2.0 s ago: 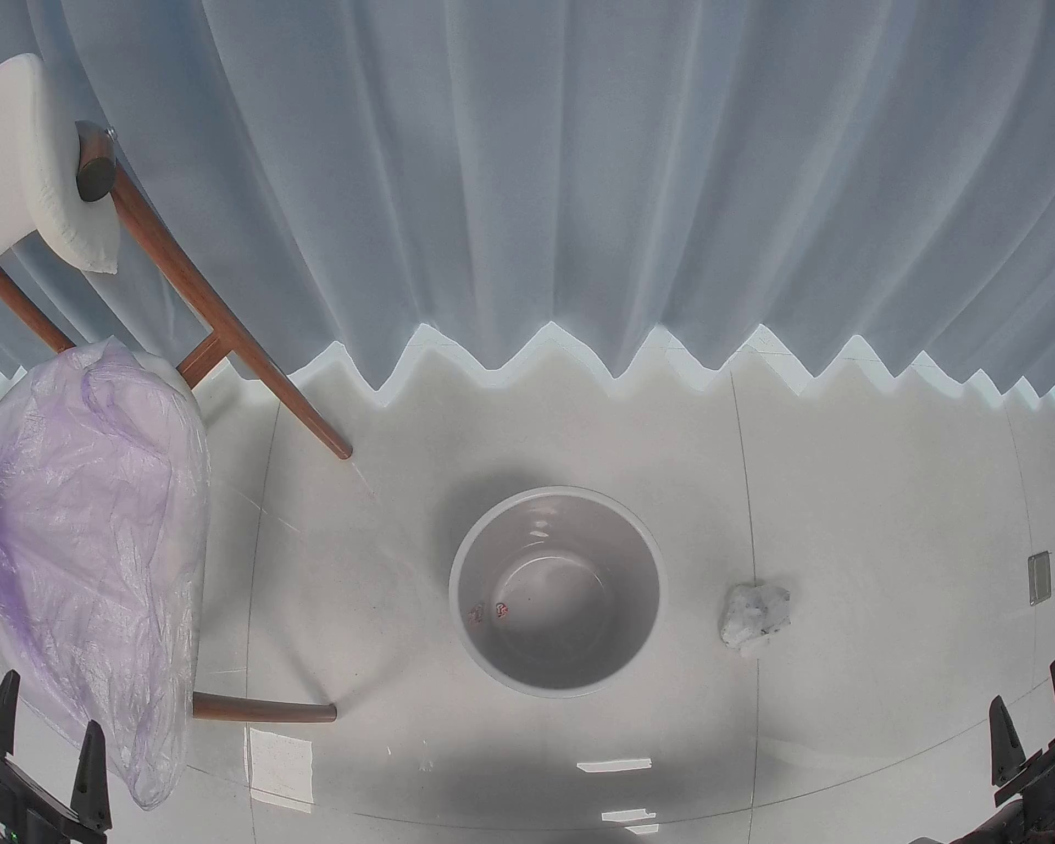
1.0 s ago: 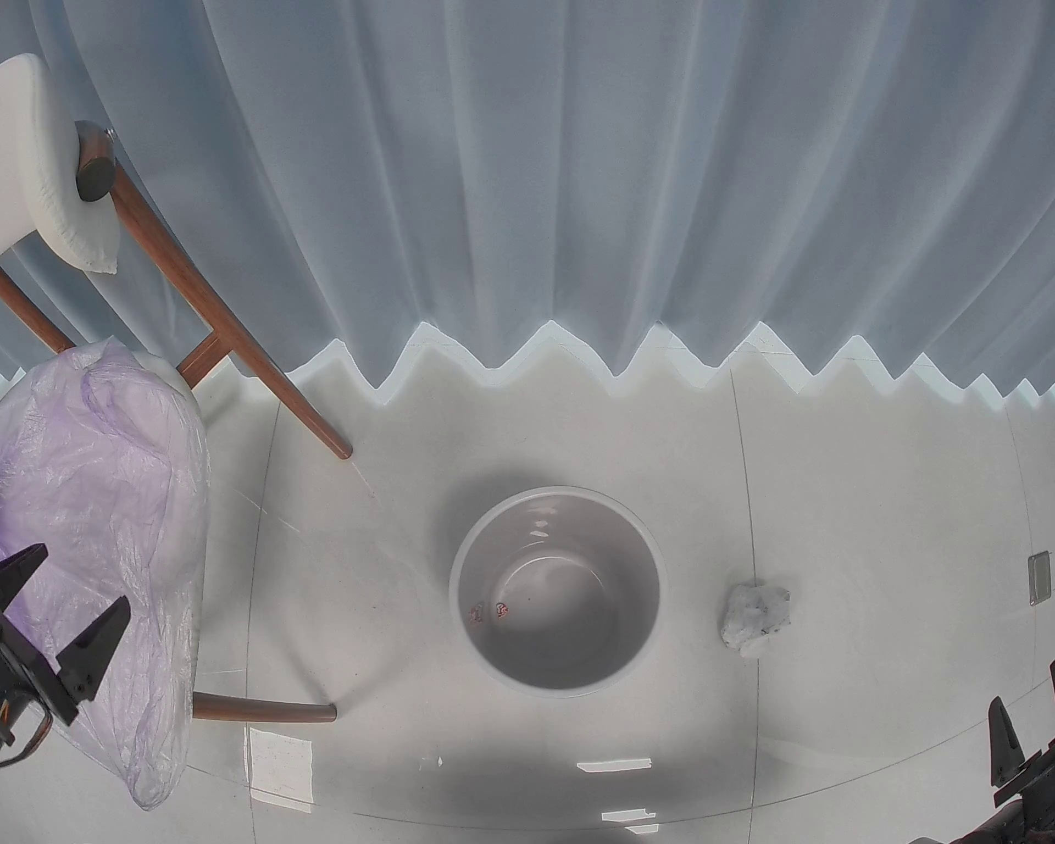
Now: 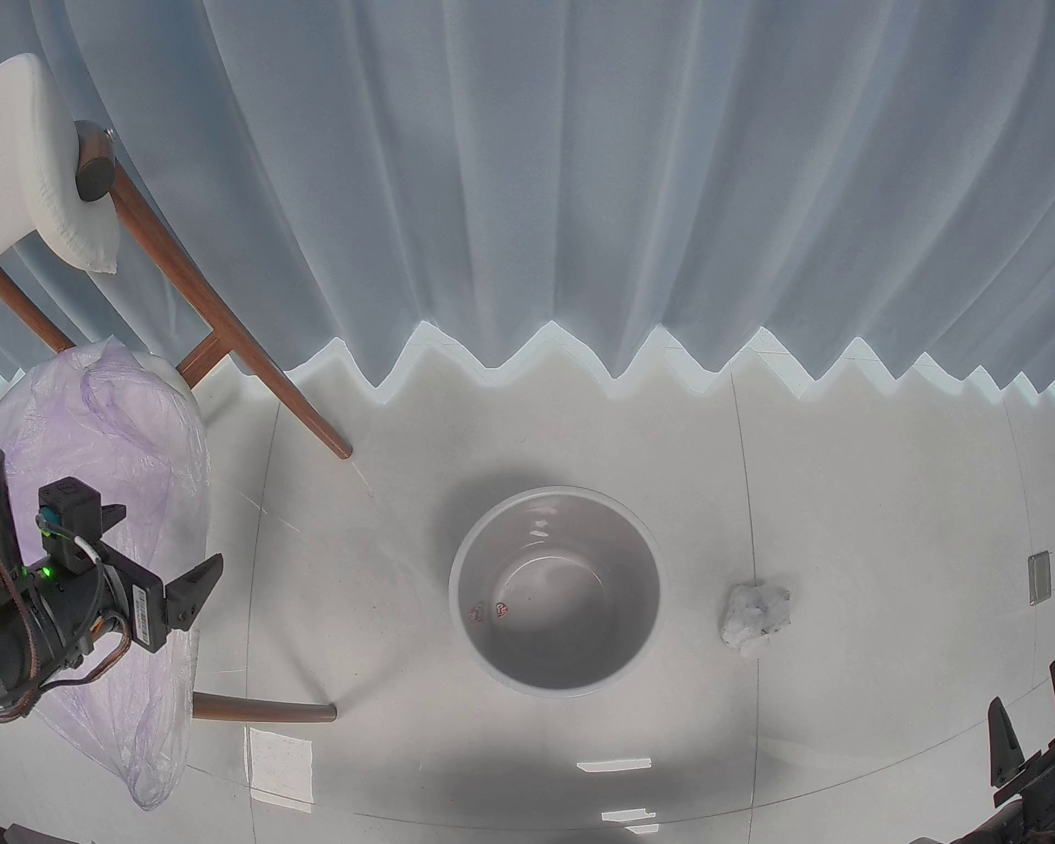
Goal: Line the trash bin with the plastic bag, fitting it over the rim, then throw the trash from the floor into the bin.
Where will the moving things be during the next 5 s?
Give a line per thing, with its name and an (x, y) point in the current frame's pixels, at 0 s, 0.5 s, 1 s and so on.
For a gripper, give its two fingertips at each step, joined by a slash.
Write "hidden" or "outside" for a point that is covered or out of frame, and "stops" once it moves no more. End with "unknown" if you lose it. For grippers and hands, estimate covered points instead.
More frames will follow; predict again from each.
purple plastic bag: (102, 544) (101, 541) (100, 538) (99, 536) (103, 545) (142, 561) (297, 511) (448, 541) (523, 577) (516, 594) (460, 583)
robot's left gripper: (125, 511)/(216, 560) (136, 530)/(227, 578) (139, 527)/(225, 572) (165, 539)/(170, 542) (144, 535)/(149, 537) (198, 481)/(202, 483) (379, 518)/(382, 524) (564, 531)/(570, 535) (547, 538)/(552, 541) (417, 586)/(422, 589) (297, 560)/(302, 562)

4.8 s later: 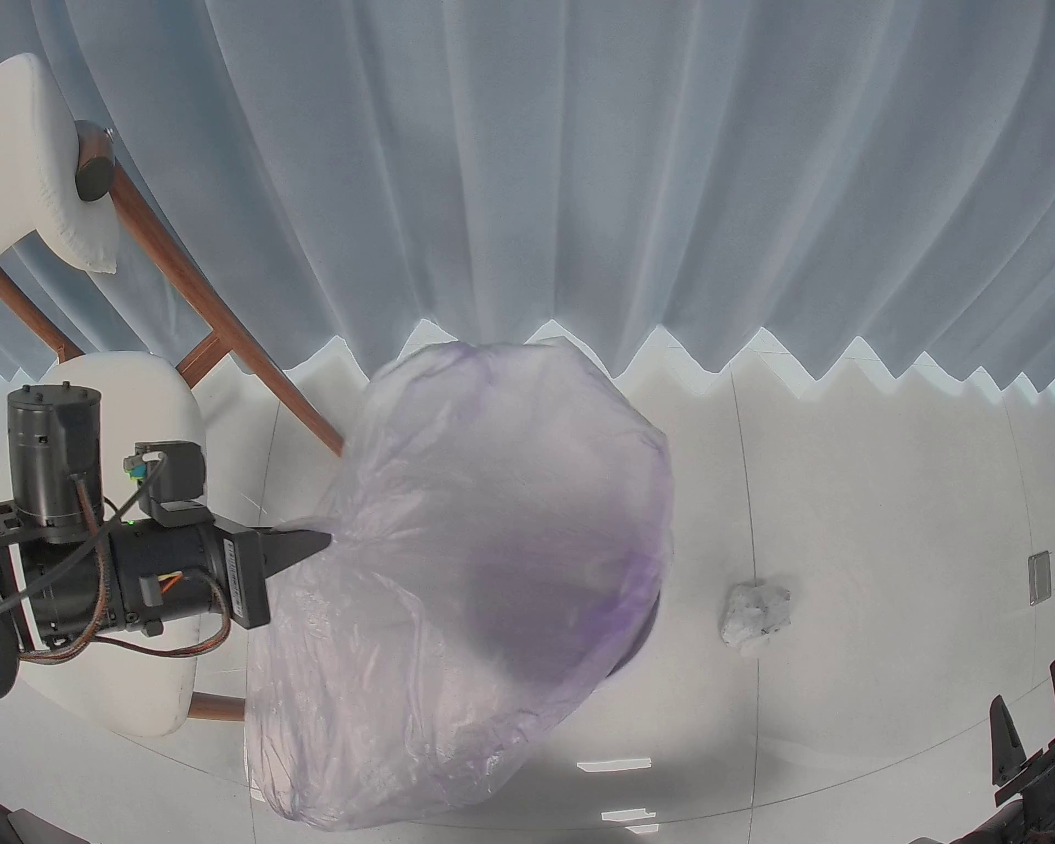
purple plastic bag: (462, 584) (457, 582) (453, 580) (460, 582) (459, 583) (461, 585) (468, 586) (477, 584) (486, 582) stops
robot's left gripper: (323, 535)/(327, 536) (334, 546)/(339, 548) (424, 541)/(429, 545) (447, 556)/(453, 561) (444, 569)/(449, 575) (444, 597)/(448, 603) (479, 617)/(484, 624) (511, 629)/(515, 636) (513, 559)/(518, 565) (541, 485)/(547, 491) (565, 447)/(570, 452)
robot's right gripper: (998, 701)/(1052, 669) (996, 703)/(1052, 669) (984, 716)/(1042, 670) (1036, 666)/(1039, 663) (1013, 542)/(1015, 541) (834, 435)/(838, 434) (634, 415)/(638, 414) (563, 392)/(567, 391) (560, 480)/(564, 479) (602, 540)/(605, 540) (615, 667)/(618, 664)

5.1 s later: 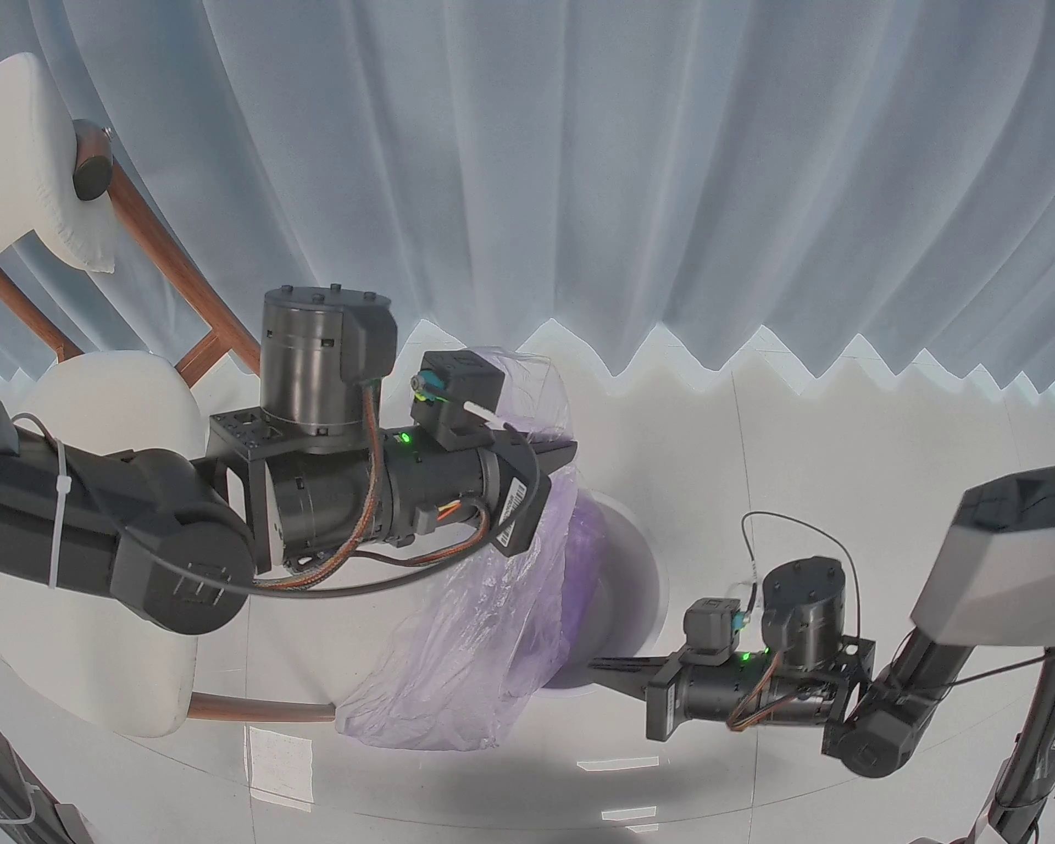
purple plastic bag: (495, 580) (500, 576) (513, 565) (525, 565) (520, 591) (527, 610) (531, 623) stops
robot's left gripper: (565, 442)/(571, 446) (566, 419)/(572, 423) (574, 431)/(580, 435) (580, 463)/(585, 467) (570, 509)/(575, 513) (570, 630)/(572, 636) (539, 697)/(538, 703) (525, 684)/(524, 690) (525, 685)/(524, 691) (545, 691)/(544, 697) (547, 694)/(546, 700)
robot's right gripper: (593, 674)/(596, 671) (509, 778)/(512, 775) (505, 675)/(508, 674) (553, 582)/(556, 582) (588, 731)/(592, 729) (737, 597)/(741, 597) (726, 573)/(730, 574) (604, 666)/(681, 654) (574, 669)/(651, 659) (554, 684)/(626, 672) (554, 630)/(630, 624)

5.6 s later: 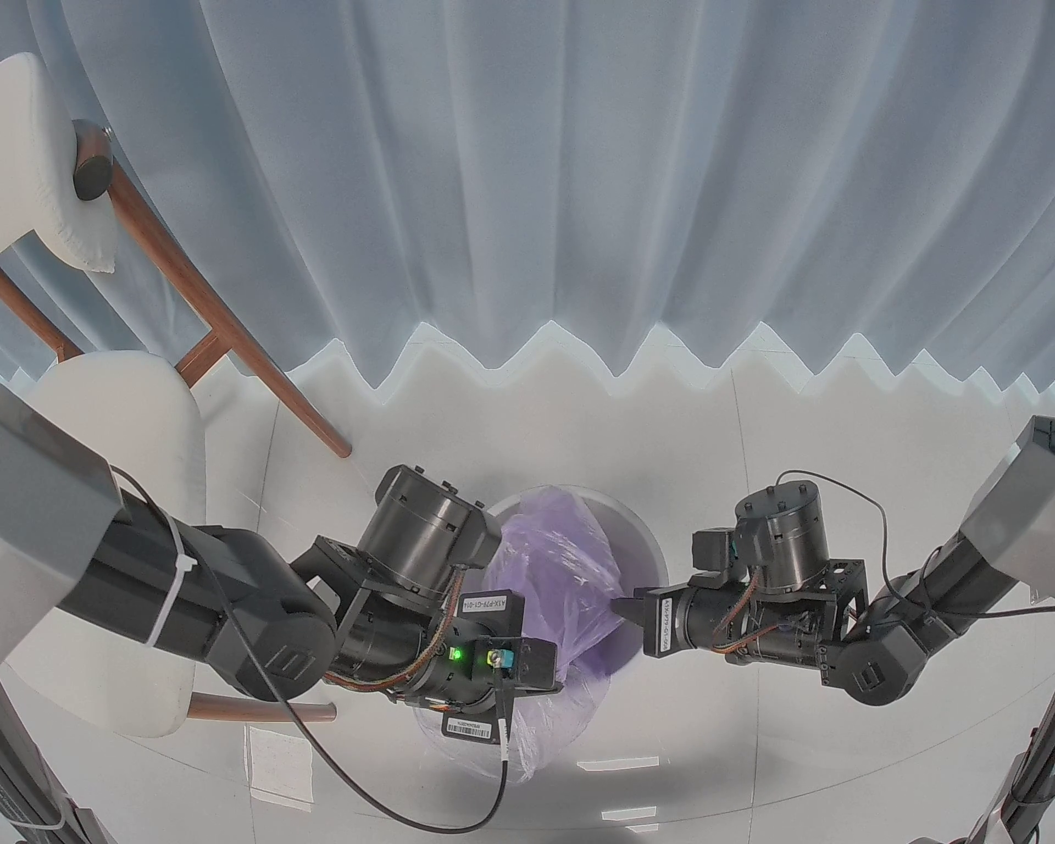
purple plastic bag: (532, 630) (549, 621) (569, 620) (592, 622) (602, 619) (598, 618) (598, 619) (600, 620) (582, 603) (564, 557) (570, 552)
robot's left gripper: (558, 676)/(557, 683) (571, 649)/(571, 656) (604, 615)/(621, 689) (523, 597)/(618, 662) (448, 632)/(546, 641) (477, 559)/(563, 591) (511, 560)/(592, 596) (532, 573)/(610, 605) (541, 541)/(546, 541) (501, 426)/(506, 426) (519, 422)/(524, 421)
robot's right gripper: (617, 604)/(639, 599) (657, 589)/(661, 588) (690, 548)/(694, 548) (703, 559)/(707, 559) (710, 553)/(713, 553) (709, 548)/(713, 547) (708, 547)/(711, 547) (710, 540)/(713, 539) (713, 513)/(716, 512) (685, 447)/(688, 446) (678, 449)/(716, 443)

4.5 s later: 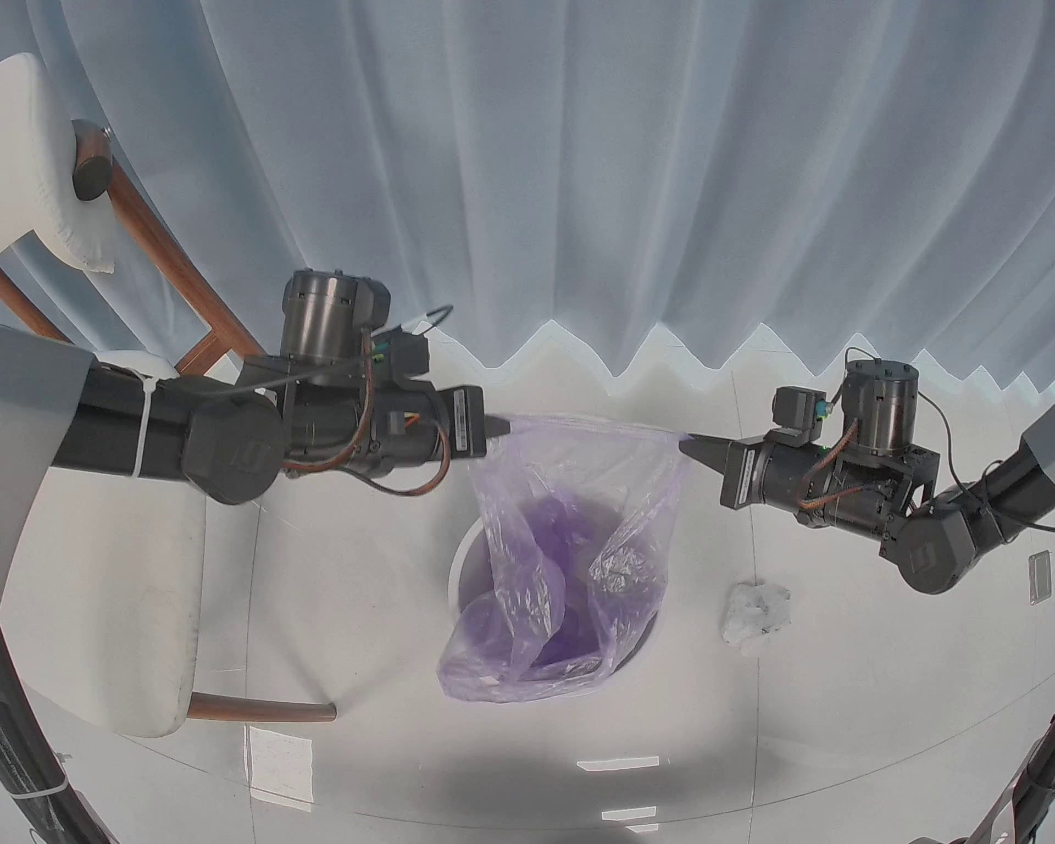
purple plastic bag: (564, 557) (570, 552) (577, 547) (578, 547) (575, 534) (577, 527) (572, 537) (579, 561) stops
robot's left gripper: (501, 426)/(506, 426) (519, 422)/(524, 421) (509, 418)/(513, 417) (503, 414)/(508, 413) (486, 410)/(490, 409) (457, 410)/(461, 408) (377, 408)/(458, 379) (461, 527)/(566, 478) (517, 664)/(622, 631) (511, 618)/(604, 573) (518, 573)/(600, 521)
robot's right gripper: (685, 447)/(688, 446) (678, 449)/(716, 443) (662, 585)/(729, 553) (626, 615)/(704, 576) (660, 590)/(678, 582) (712, 535)/(716, 534) (702, 539)/(706, 539) (700, 546)/(704, 545) (701, 555)/(705, 554) stops

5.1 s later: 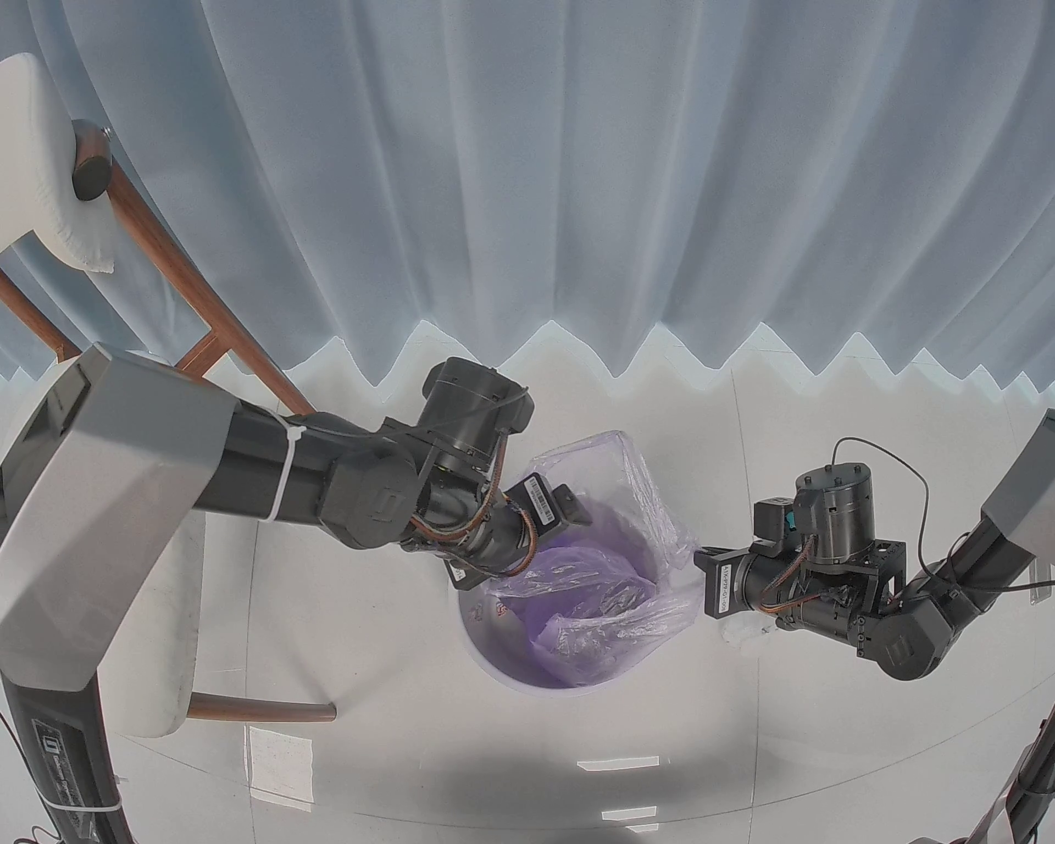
purple plastic bag: (582, 561) (586, 549) (584, 537) (583, 539) (580, 546) stops
robot's left gripper: (510, 569)/(586, 520) (466, 512)/(471, 509) (427, 468)/(431, 465) (430, 475)/(433, 472) (430, 530)/(433, 527) (438, 512)/(441, 509) (432, 533)/(435, 530) (436, 561)/(441, 556) (376, 551)/(437, 487) (445, 480)/(495, 385) (525, 495)/(568, 404)
robot's right gripper: (699, 559)/(703, 558) (714, 521)/(718, 520) (715, 470)/(719, 470) (693, 477)/(696, 476) (693, 512)/(697, 512) (686, 507)/(689, 507) (685, 520)/(688, 520) (689, 530)/(694, 530) (678, 505)/(739, 511) (700, 485)/(761, 494) (708, 491)/(770, 500)

